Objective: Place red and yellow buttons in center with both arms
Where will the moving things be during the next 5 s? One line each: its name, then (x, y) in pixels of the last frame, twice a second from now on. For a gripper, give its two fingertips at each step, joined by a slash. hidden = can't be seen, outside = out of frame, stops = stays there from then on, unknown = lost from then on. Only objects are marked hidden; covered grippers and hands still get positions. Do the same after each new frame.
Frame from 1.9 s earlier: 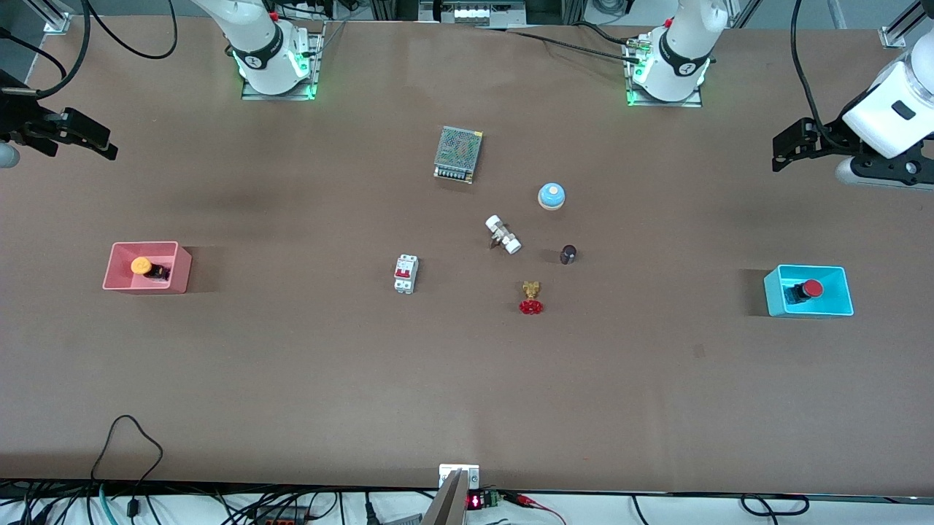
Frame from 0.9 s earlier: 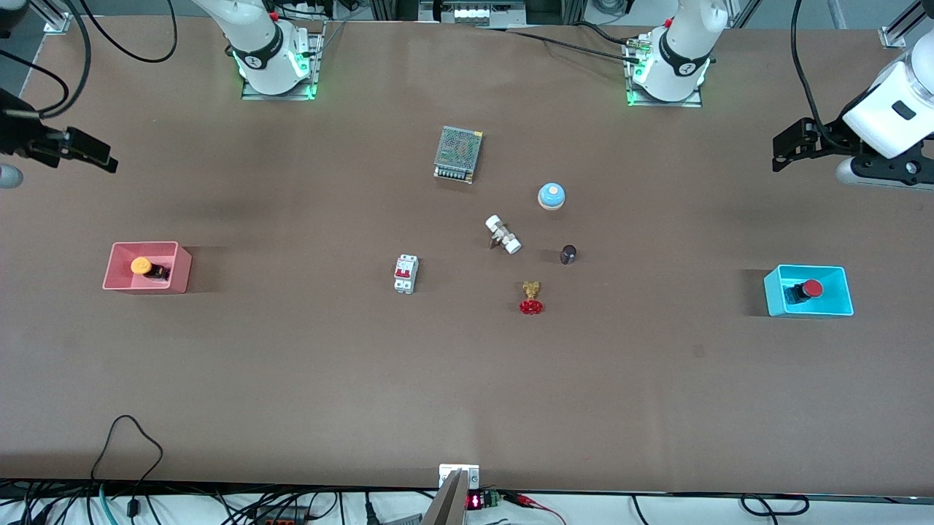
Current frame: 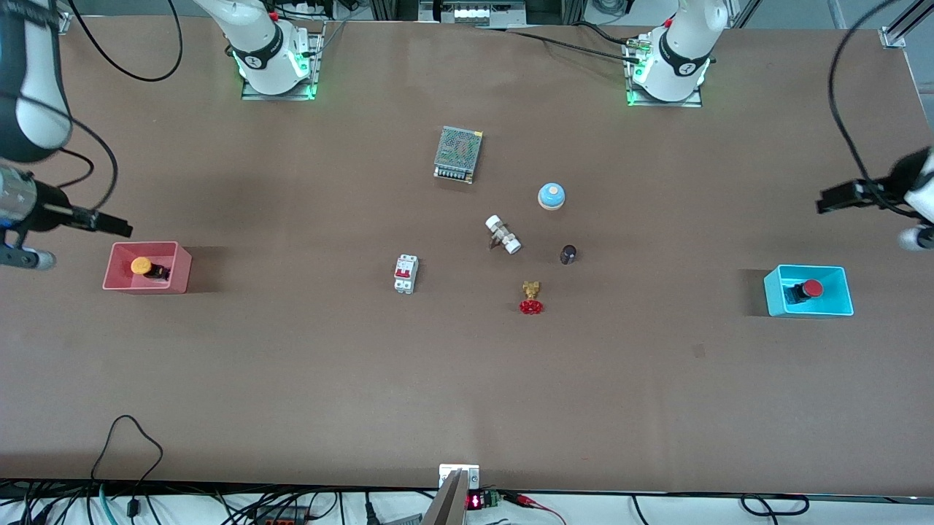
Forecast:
yellow push button: (149, 268) (149, 268) (149, 268) (149, 268) (149, 268) (149, 268) (149, 268) (149, 268) (137, 266) (145, 267) (218, 274)
red push button: (806, 290) (806, 290) (806, 290) (806, 290) (806, 290) (806, 290) (806, 290) (810, 289) (840, 293) (809, 291) (724, 295)
robot's left gripper: (820, 207)/(877, 204) (860, 262)/(917, 261) (821, 295)/(870, 298) (802, 288)/(847, 291) (785, 289)/(826, 293) (791, 292)/(823, 296) (788, 292)/(815, 295) (798, 297)/(813, 299) (830, 305)/(847, 308) (803, 298)/(821, 303) (696, 301)/(712, 304)
robot's right gripper: (83, 224)/(128, 232) (104, 254)/(147, 262) (113, 267)/(154, 273) (121, 267)/(161, 271) (126, 267)/(164, 270) (134, 268)/(161, 269) (137, 268)/(160, 269) (140, 268)/(158, 269) (127, 266)/(146, 266) (121, 264)/(142, 264) (246, 268)/(264, 273)

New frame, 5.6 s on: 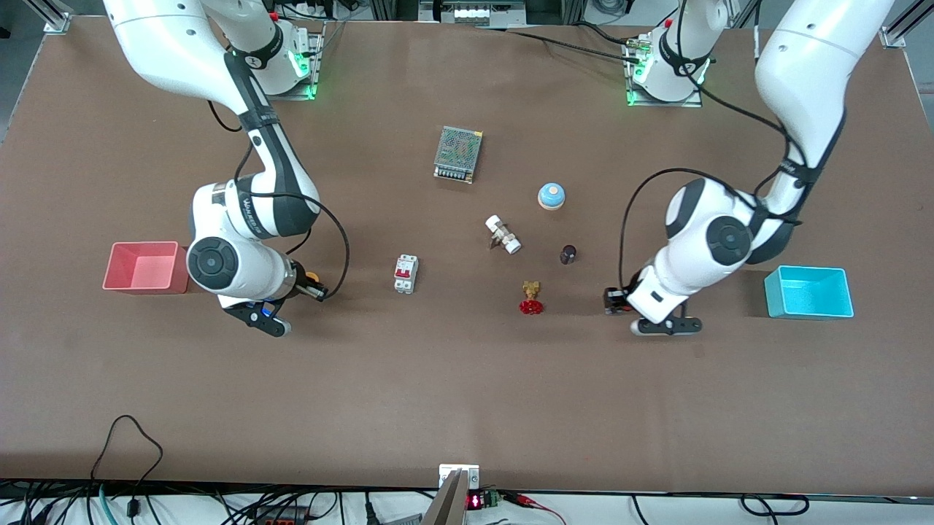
robot's left gripper: (611, 307)/(625, 306) (598, 306)/(612, 306) (591, 306)/(607, 305) (582, 309)/(620, 306) (604, 310)/(646, 305) (654, 281)/(705, 279) (718, 239)/(774, 240) (781, 218)/(840, 223) (777, 198)/(836, 204) (783, 172)/(843, 179) (781, 173)/(842, 181)
robot's right gripper: (303, 280)/(318, 288) (305, 284)/(320, 292) (308, 283)/(323, 291) (303, 279)/(330, 293) (296, 284)/(331, 302) (249, 263)/(291, 279) (166, 247)/(212, 257) (51, 219)/(102, 224) (46, 214)/(101, 216) (55, 201)/(109, 202) (54, 177)/(109, 179)

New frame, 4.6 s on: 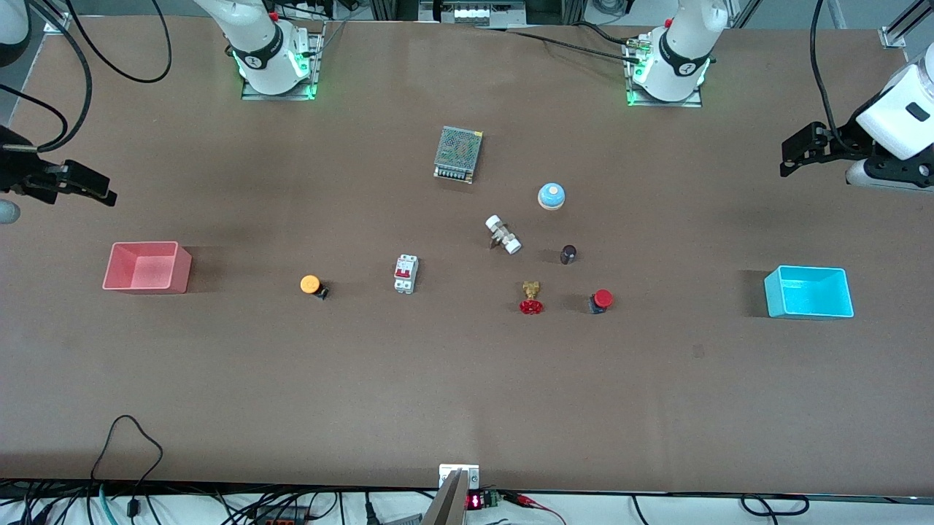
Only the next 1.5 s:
robot's right gripper: (56, 199)/(111, 200) (53, 176)/(108, 178) (42, 169)/(98, 171) (42, 156)/(98, 158)

